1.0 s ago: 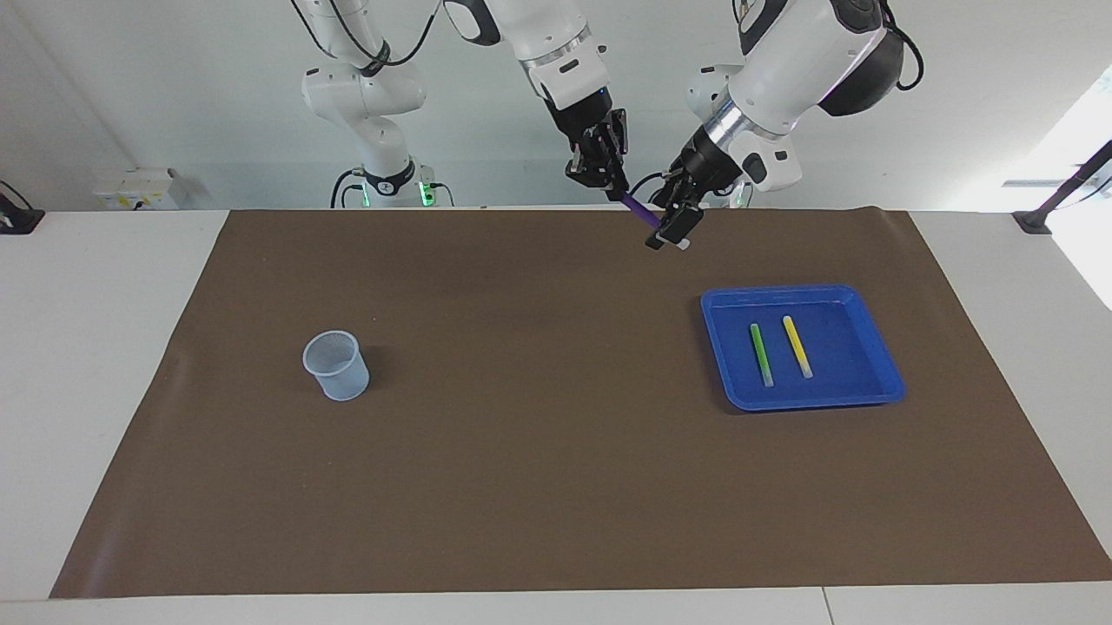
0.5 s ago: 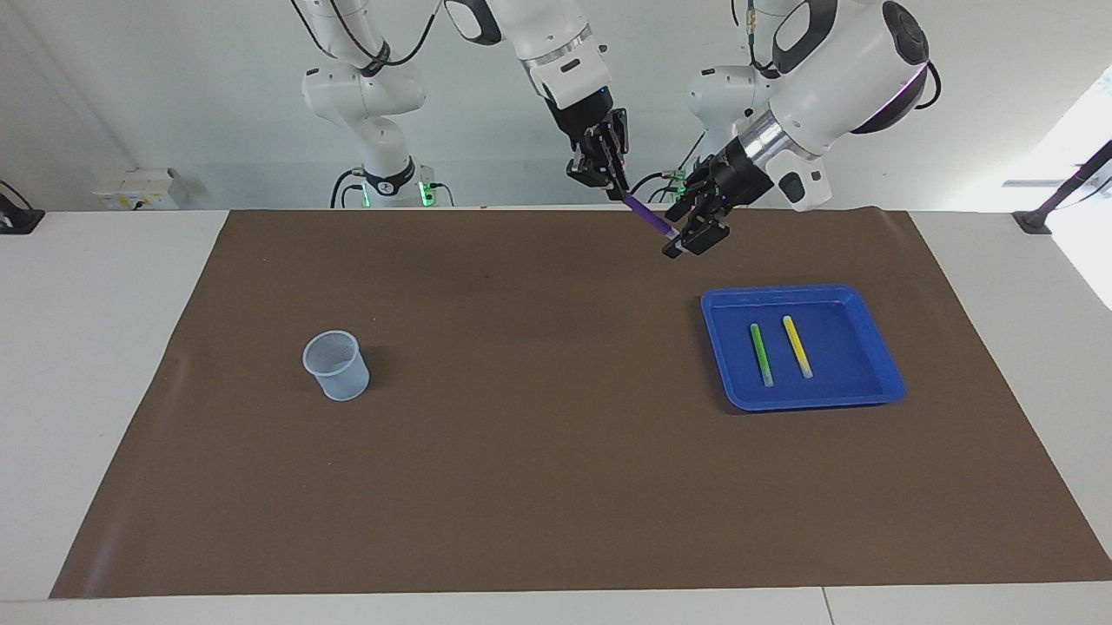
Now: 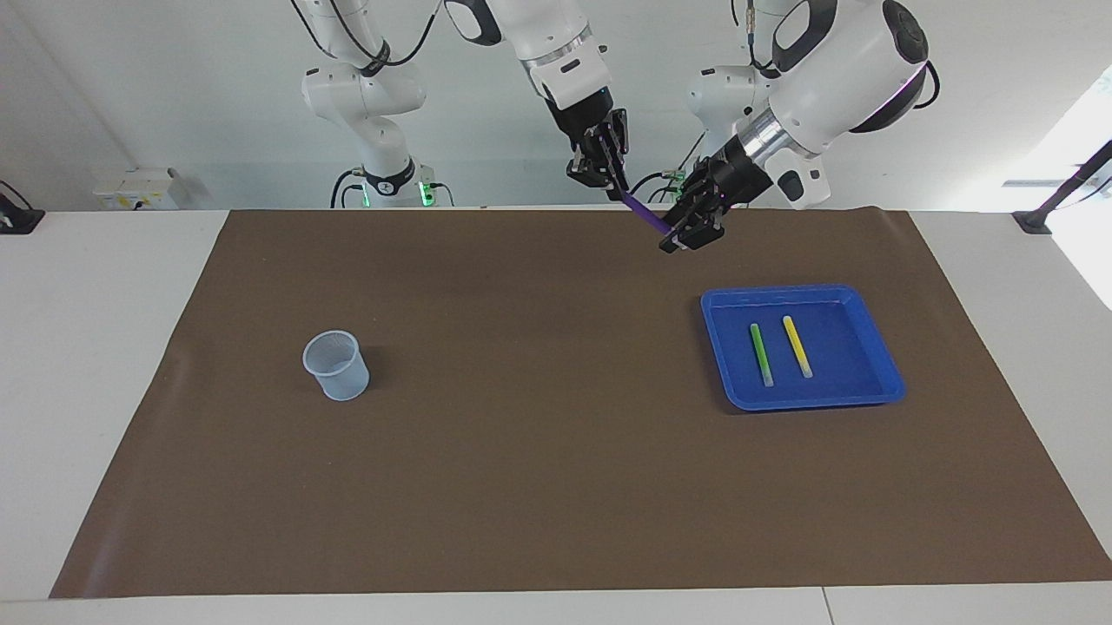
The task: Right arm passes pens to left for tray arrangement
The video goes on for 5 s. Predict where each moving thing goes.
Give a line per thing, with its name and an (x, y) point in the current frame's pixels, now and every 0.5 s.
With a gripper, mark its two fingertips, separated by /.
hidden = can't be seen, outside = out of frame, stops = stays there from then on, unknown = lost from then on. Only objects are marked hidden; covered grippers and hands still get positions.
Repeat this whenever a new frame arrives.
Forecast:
purple pen: (652, 220) (650, 224) (651, 225) (665, 232) (736, 246) (838, 273) (845, 317) (841, 336) stops
robot's left gripper: (667, 249)/(668, 224) (664, 241)/(665, 232) (664, 241)/(665, 232) (670, 246)/(670, 238) (748, 268)/(751, 262) (854, 283)/(863, 281) (851, 338)/(860, 337) (843, 354)/(852, 353) (839, 353)/(868, 350) (833, 352)/(878, 347) (832, 346)/(880, 343)
robot's right gripper: (619, 198)/(623, 190) (615, 201)/(620, 194) (615, 202)/(620, 193) (594, 205)/(619, 167) (470, 225)/(519, 187) (338, 268)/(406, 247) (256, 262)/(323, 262) (238, 252)/(302, 256) (246, 257)/(308, 264) (247, 250)/(309, 257) (254, 240)/(315, 245)

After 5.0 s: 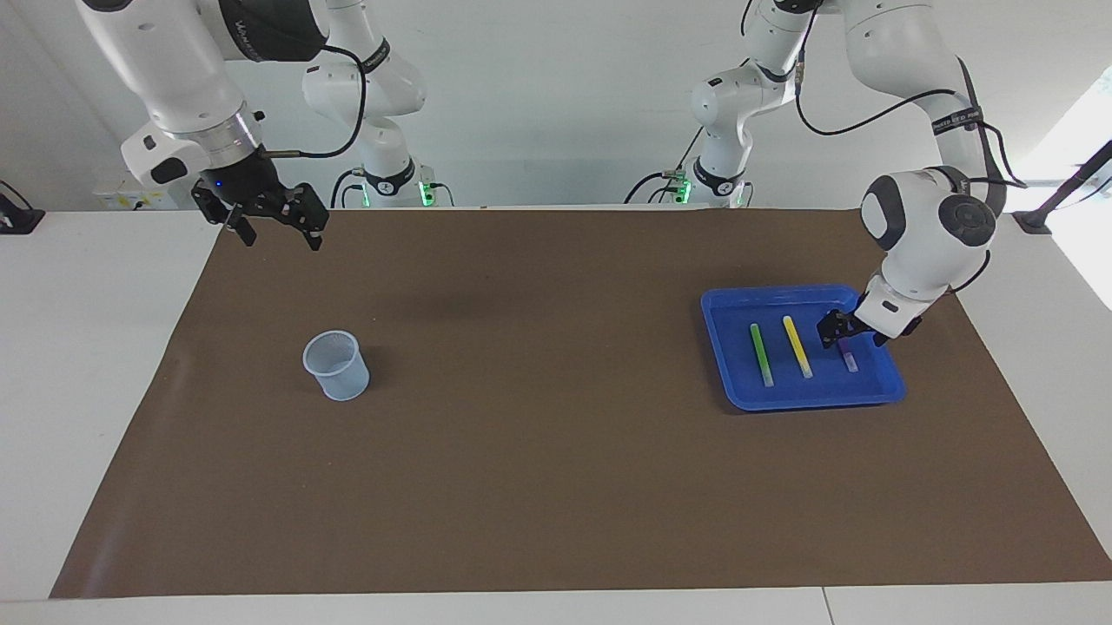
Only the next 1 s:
robot's left gripper: (831, 345)/(879, 342) (804, 306)/(856, 305) (815, 211)/(873, 211)

